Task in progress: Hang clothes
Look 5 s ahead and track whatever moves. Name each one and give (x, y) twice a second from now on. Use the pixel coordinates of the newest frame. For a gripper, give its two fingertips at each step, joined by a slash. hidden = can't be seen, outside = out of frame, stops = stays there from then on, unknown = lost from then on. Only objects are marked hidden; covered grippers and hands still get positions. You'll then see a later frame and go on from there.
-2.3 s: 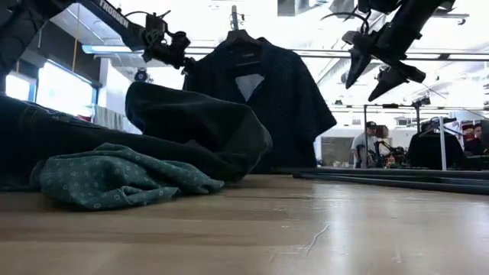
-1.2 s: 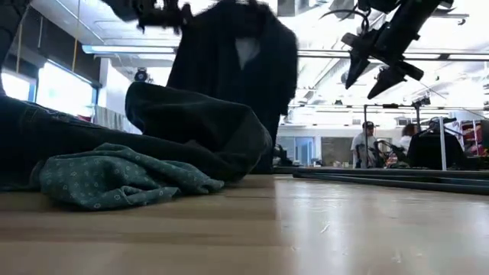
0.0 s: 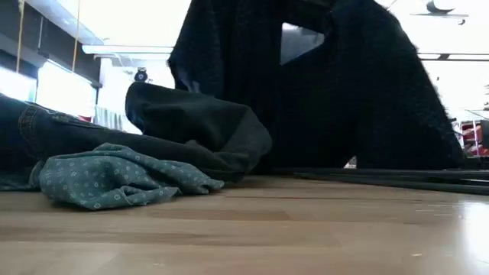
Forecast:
navy patterned shirt: (313, 76) (332, 69) (287, 126) (344, 162) (367, 176) (367, 177) (367, 177) (367, 176) (367, 174) (368, 173) (371, 171)
left gripper: outside outside outside outside outside outside (270, 141)/(275, 139) (269, 144)/(274, 143) (268, 148)/(274, 147) (263, 121)/(268, 119) (258, 86)/(262, 83)
right gripper: outside outside outside (380, 82)/(424, 73) (376, 94)/(416, 90) (370, 112)/(403, 119) (363, 131)/(390, 148) (351, 139)/(397, 155) (340, 148)/(404, 162) (343, 131)/(383, 137) (350, 107)/(356, 104)

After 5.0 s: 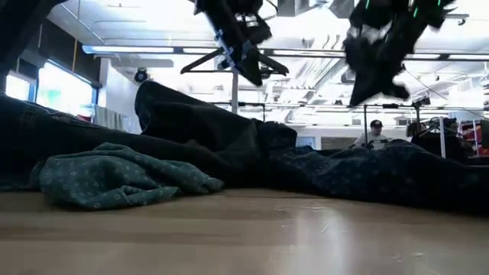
navy patterned shirt: (371, 171) (371, 171) (371, 172) (371, 172) (371, 173) (371, 173) (368, 156) (364, 136) (353, 121) (348, 113) (367, 109)
black clothes hanger: hidden hidden hidden hidden hidden hidden hidden (336, 76) (326, 62) (325, 52) (344, 41)
left gripper: (258, 86)/(262, 83) (260, 140)/(265, 139) (259, 141)/(265, 139) (259, 128)/(264, 126) (258, 115)/(262, 113) (261, 114)/(265, 112) (259, 81)/(263, 79) (256, 40)/(260, 37) (259, 24)/(263, 21) (252, 58)/(258, 55) (206, 96)/(211, 94)
right gripper: (350, 107)/(356, 104) (329, 149)/(368, 150) (327, 143)/(374, 148) (329, 125)/(379, 134) (331, 107)/(383, 120) (339, 146)/(368, 150) (333, 107)/(350, 108) (323, 45)/(332, 45) (307, 11)/(321, 15) (306, 0)/(321, 2) outside

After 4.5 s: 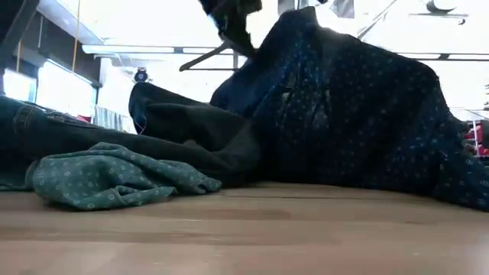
navy patterned shirt: (348, 113) (367, 109) (390, 136) (390, 141) (390, 141) (380, 153) (378, 156) (378, 156) (367, 156) (264, 106) (186, 79)
black clothes hanger: (325, 52) (344, 41) (344, 44) (330, 53) (321, 49) (307, 59) (256, 23) (210, 8) (208, 3) hidden hidden
left gripper: (252, 58)/(258, 55) (206, 96)/(211, 94) (183, 96)/(186, 95) (246, 25)/(252, 18) (266, 53)/(273, 47) (261, 51)/(268, 44) (222, 8)/(227, 2) outside outside outside outside
right gripper: (306, 0)/(321, 2) outside outside outside outside outside (362, 33)/(375, 47) (328, 128)/(358, 144) (329, 147)/(336, 148) outside outside

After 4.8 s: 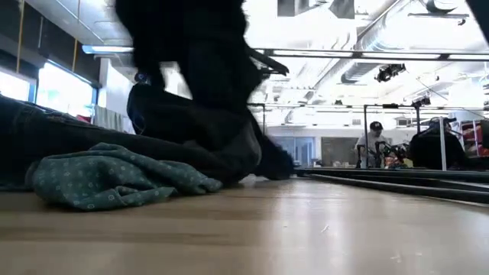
navy patterned shirt: (202, 76) (160, 83) (126, 88) stops
black clothes hanger: hidden hidden (207, 15) (221, 11) (243, 6) (250, 9) (254, 17) (251, 22) (246, 29) (243, 40) (239, 48)
left gripper: outside outside outside outside outside (206, 11)/(212, 7) (207, 27)/(215, 14) (203, 39)/(214, 25) (202, 45)/(212, 34) (204, 52)/(211, 43) (205, 57)/(210, 50)
right gripper: outside outside (202, 21)/(232, 34) (249, 18)/(272, 19) (281, 31)/(289, 23) (291, 39)/(300, 32) (298, 41)/(307, 33) (297, 23)/(308, 17) (293, 9)/(306, 8) (291, 5)/(305, 9) (291, 5)/(307, 12)

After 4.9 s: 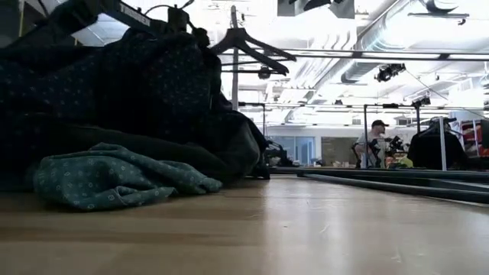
black clothes hanger: (386, 172) (386, 172) (386, 172) (386, 172) (386, 172) (386, 172) (386, 172) (336, 116) (296, 74) (290, 71) (280, 64)
left gripper: (206, 58)/(211, 50) (198, 54)/(205, 47) (189, 49)/(198, 43) (187, 43)/(197, 36) (189, 35)/(199, 26) (197, 21)/(209, 21) (204, 20)/(216, 19) (220, 38)/(236, 35) (232, 55)/(248, 51) (235, 65)/(245, 60) (233, 69)/(238, 62)
right gripper: (289, 2)/(304, 10) (302, 15)/(318, 19) (314, 27)/(331, 27) (324, 45)/(342, 45) (333, 66)/(349, 69) (381, 141)/(408, 142) (399, 177)/(413, 177) (355, 122)/(362, 119) (319, 76)/(324, 70) (315, 72)/(319, 66) (313, 61)/(320, 56)

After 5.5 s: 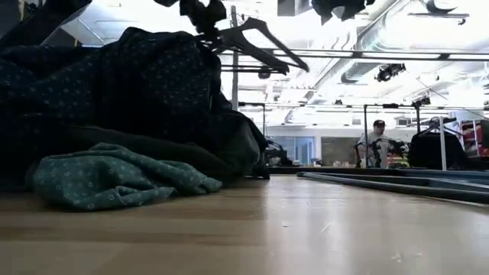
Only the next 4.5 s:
black clothes hanger: (251, 43) (232, 38) (231, 44) (231, 44) stops
black clothes hanger: (409, 185) (409, 185) (409, 185) (409, 185) (409, 185) (409, 185) (409, 185) (404, 184) (383, 181) (366, 180)
left gripper: (214, 47)/(219, 40) (195, 41)/(201, 35) (186, 42)/(192, 35) (177, 40)/(186, 37) (185, 37)/(193, 33) (189, 25)/(201, 28) (209, 33)/(220, 31) (212, 32)/(223, 32) stops
right gripper: (322, 25)/(342, 21) (316, 39)/(337, 37) (314, 40)/(335, 38) (315, 41)/(336, 40) (327, 53)/(347, 49) (346, 71)/(371, 71) (408, 138)/(453, 136) (436, 187)/(477, 185) (403, 181)/(423, 180) (376, 176)/(384, 175)

